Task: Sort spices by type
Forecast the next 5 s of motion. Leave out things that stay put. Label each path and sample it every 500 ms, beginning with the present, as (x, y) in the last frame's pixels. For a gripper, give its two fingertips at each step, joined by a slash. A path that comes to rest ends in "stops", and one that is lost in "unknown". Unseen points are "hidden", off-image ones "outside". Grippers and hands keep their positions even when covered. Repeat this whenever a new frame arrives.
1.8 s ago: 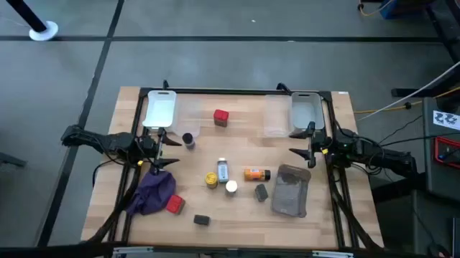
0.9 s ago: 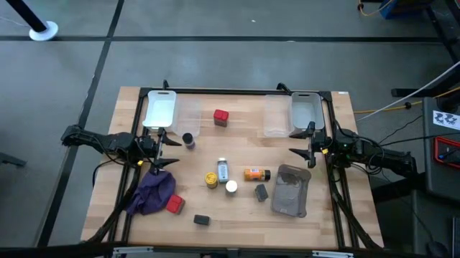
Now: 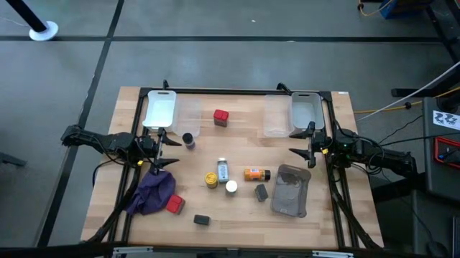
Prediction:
robot's left gripper: (182, 146)/(180, 160) (181, 145)/(178, 158) (174, 124)/(175, 136) (184, 114)/(190, 126) (184, 127)/(193, 136) (184, 125)/(193, 132) (184, 128)/(194, 134) (185, 132)/(194, 139) stops

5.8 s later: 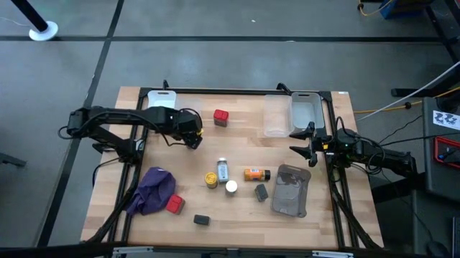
robot's left gripper: (183, 132)/(193, 138) (183, 136)/(193, 142) (185, 137)/(192, 141) (197, 122)/(203, 126) (185, 106)/(193, 109) (183, 118)/(190, 122) (186, 123)/(193, 127) (187, 123)/(195, 128) (187, 123)/(195, 127) (186, 121)/(195, 126) (192, 119)/(200, 123)

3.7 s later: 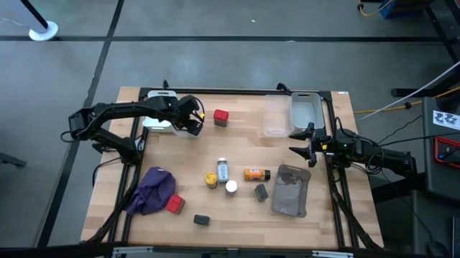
robot's left gripper: (187, 123)/(195, 128) (187, 122)/(195, 127) (188, 121)/(196, 125) (195, 117)/(202, 121) (217, 95)/(222, 104) (232, 96)/(235, 106) (224, 110)/(223, 120) (223, 110)/(221, 119) (224, 111)/(222, 120) (224, 113)/(223, 122) (226, 116)/(224, 125)

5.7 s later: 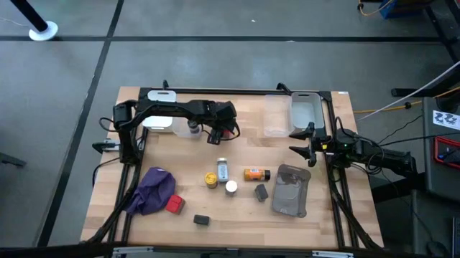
red-lidded spice container: (224, 133) (225, 132) (225, 132) (225, 132) (226, 131) (226, 130) (226, 130) (226, 122) (201, 103) (173, 92) (164, 99)
robot's left gripper: (226, 122)/(224, 131) (227, 120)/(225, 129) (228, 121)/(226, 130) (228, 120)/(226, 129) (228, 117)/(228, 129) (228, 118)/(228, 130) (228, 120)/(228, 131) (227, 115)/(228, 124) (202, 94)/(205, 103) (168, 80)/(176, 87) (158, 87)/(167, 91)

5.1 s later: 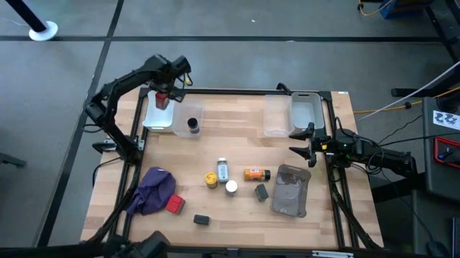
robot's left gripper: (159, 90)/(167, 95) (161, 96)/(170, 99) (162, 97)/(172, 100) (160, 95)/(170, 99) (157, 111)/(166, 118) (162, 135)/(172, 140) (166, 168)/(175, 176) (163, 192)/(173, 200) (171, 199)/(180, 207) stops

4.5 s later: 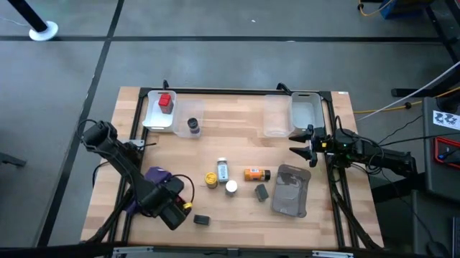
red-lidded spice container: (175, 204) hidden hidden hidden hidden hidden hidden (165, 121) stops
robot's left gripper: (170, 197)/(180, 205) (172, 199)/(182, 206) (174, 198)/(181, 204) (166, 175)/(174, 180) (151, 128)/(161, 129) (155, 108)/(165, 110) (155, 110)/(165, 112) (161, 117)/(171, 118) (160, 116)/(172, 118) (165, 107)/(177, 110) (188, 118)/(196, 125)

